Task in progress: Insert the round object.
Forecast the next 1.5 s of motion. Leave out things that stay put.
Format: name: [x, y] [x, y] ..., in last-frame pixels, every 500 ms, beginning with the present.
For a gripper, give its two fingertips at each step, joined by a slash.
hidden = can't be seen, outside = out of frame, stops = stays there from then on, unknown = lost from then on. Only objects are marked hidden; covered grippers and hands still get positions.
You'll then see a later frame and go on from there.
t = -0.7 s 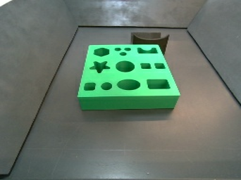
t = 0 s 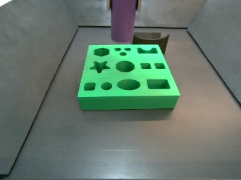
purple cylinder: [123, 17] [126, 37] [128, 48] [128, 47]
robot gripper: [110, 9]/[137, 10] [115, 34]/[139, 34] [118, 47]/[140, 48] [117, 45]/[139, 46]

